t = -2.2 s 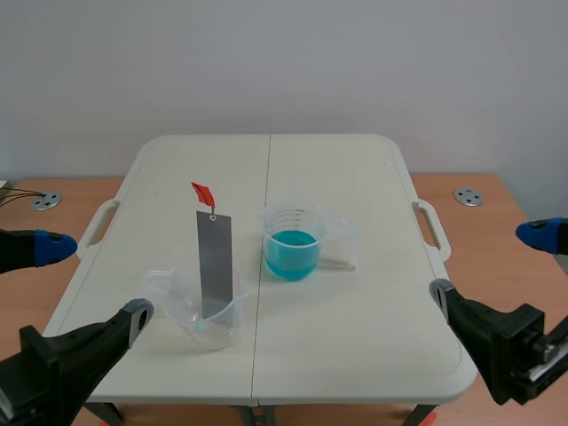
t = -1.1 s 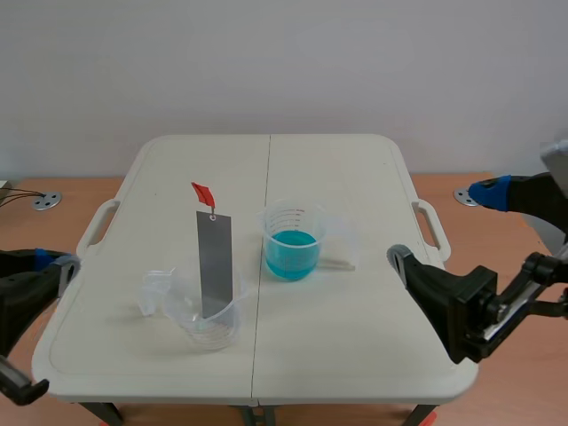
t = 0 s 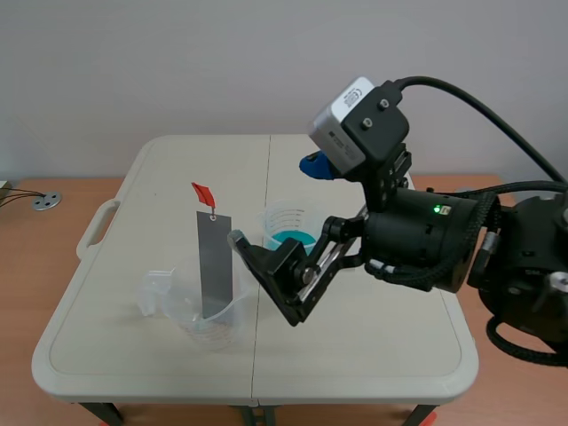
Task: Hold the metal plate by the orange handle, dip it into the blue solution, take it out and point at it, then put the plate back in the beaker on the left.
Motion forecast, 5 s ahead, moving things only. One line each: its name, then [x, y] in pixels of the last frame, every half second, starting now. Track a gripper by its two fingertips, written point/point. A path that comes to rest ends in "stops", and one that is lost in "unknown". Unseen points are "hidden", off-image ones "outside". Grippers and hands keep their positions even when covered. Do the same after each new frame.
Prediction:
metal plate with orange handle: [215, 263] [215, 263] [215, 263] [215, 263] [215, 263] [209, 265] [202, 267] [193, 255] [182, 219] [171, 183] [193, 153]
robot's right gripper: [246, 232]/[311, 170] [210, 235]/[270, 181] [178, 227]/[238, 176] [163, 231]/[221, 182] [173, 217]/[206, 190] [181, 205]/[196, 193] [181, 204]/[182, 202] [166, 202]/[167, 201] [136, 158]/[138, 157] [128, 85]/[130, 84] [177, 39]/[178, 38]

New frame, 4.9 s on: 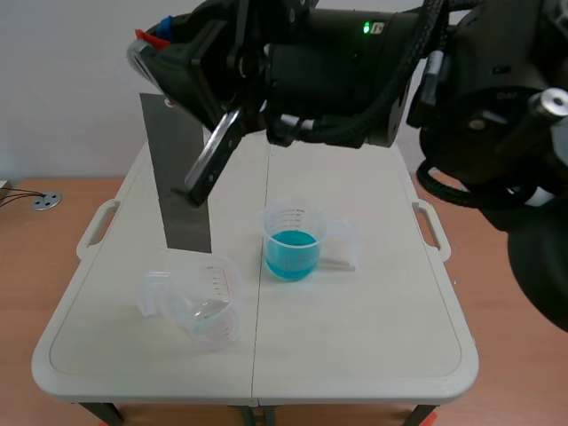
metal plate with orange handle: [178, 162] [254, 117] [272, 91] [291, 104] [305, 109] [304, 115] [304, 116] [304, 117] [304, 117] [305, 119] [306, 127]
robot's left gripper: outside outside outside outside [87, 213]/[87, 213] [174, 196]/[174, 196] [219, 192]/[219, 192] [241, 190]/[241, 190] [236, 195]/[236, 195] [150, 180]/[150, 180] outside
robot's right gripper: [152, 50]/[153, 48] [242, 1]/outside outside outside [301, 14]/[303, 13] [304, 17]/[305, 16] stops

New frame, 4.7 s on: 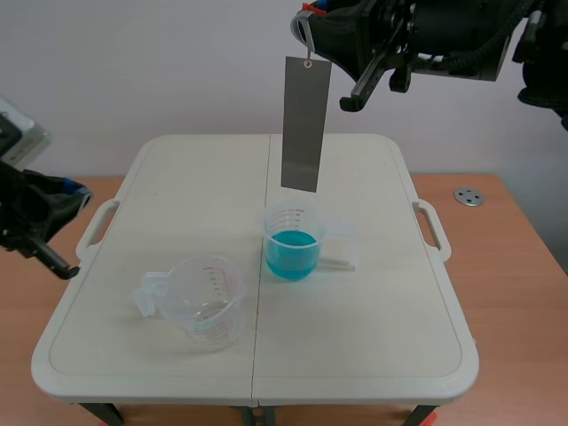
metal plate with orange handle: [304, 118] [307, 133] [302, 157] [292, 188] [291, 205] [295, 211] stops
robot's left gripper: [90, 193]/[90, 193] outside outside outside outside stops
robot's right gripper: [305, 20]/[306, 19] [305, 21]/[306, 20] [288, 79]/[289, 78] [276, 118]/[277, 117] [283, 148]/[284, 147] [287, 155]/[288, 154] [287, 156]/[288, 155] stops

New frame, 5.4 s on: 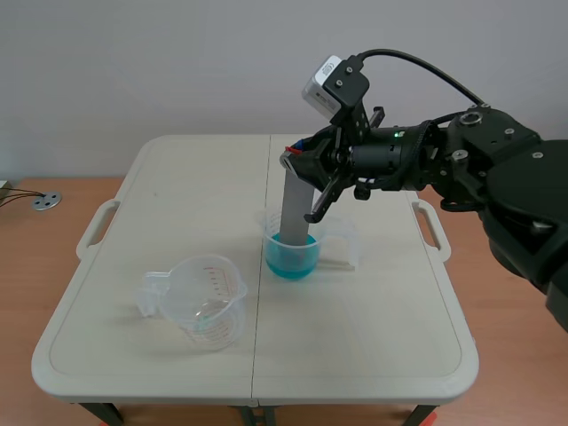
metal plate with orange handle: [296, 212] [292, 184] [289, 158] [284, 137] [289, 125] [288, 125] stops
robot's left gripper: outside outside outside outside [58, 202]/[58, 202] [170, 180]/[170, 180] [222, 194]/[222, 194] [241, 192]/[241, 192] [241, 192]/[241, 192] [120, 176]/[120, 176] outside
robot's right gripper: [289, 156]/[290, 155] [285, 120]/[285, 119] [281, 84]/[282, 82] [275, 47]/[276, 46] [278, 33]/[279, 32] stops

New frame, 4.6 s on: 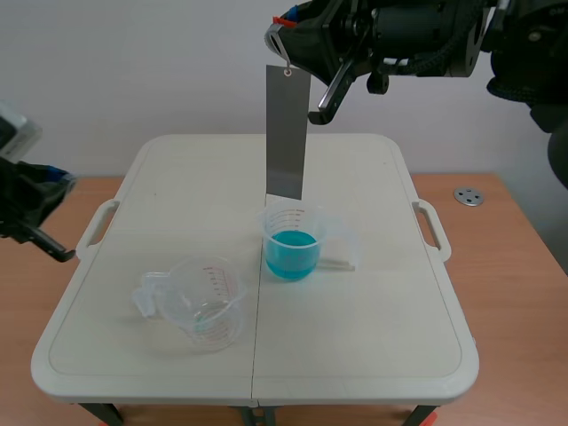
metal plate with orange handle: [287, 126] [284, 125] [263, 101] [221, 105] [155, 135] [130, 159] [135, 172] [148, 184] [172, 207] [185, 223] [188, 245]
robot's left gripper: [69, 181]/[69, 181] outside outside outside outside outside outside outside stops
robot's right gripper: [278, 33]/[279, 32] [276, 30]/[277, 29] outside outside outside [71, 42]/[73, 40] [77, 49]/[78, 47] [84, 69]/[85, 67] [128, 119]/[129, 117] [146, 144]/[147, 143] [137, 168]/[138, 166]

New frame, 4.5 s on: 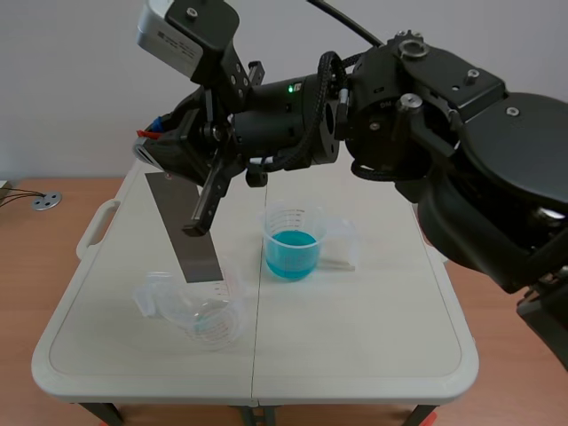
metal plate with orange handle: [185, 223] [188, 245] [191, 267] [194, 288] [194, 289] [204, 285] [210, 279] [214, 274] stops
robot's left gripper: outside outside outside outside outside outside outside outside outside outside outside/[57, 276]
robot's right gripper: [146, 144]/[147, 143] [137, 168]/[138, 166] [138, 209]/[139, 208] [158, 234]/[159, 233] [156, 234]/[157, 233] [155, 248]/[172, 220] [158, 236]/[203, 173] [155, 217]/[206, 159] [218, 213]/[270, 159] [282, 227]/[339, 172] [351, 248]/[412, 203]

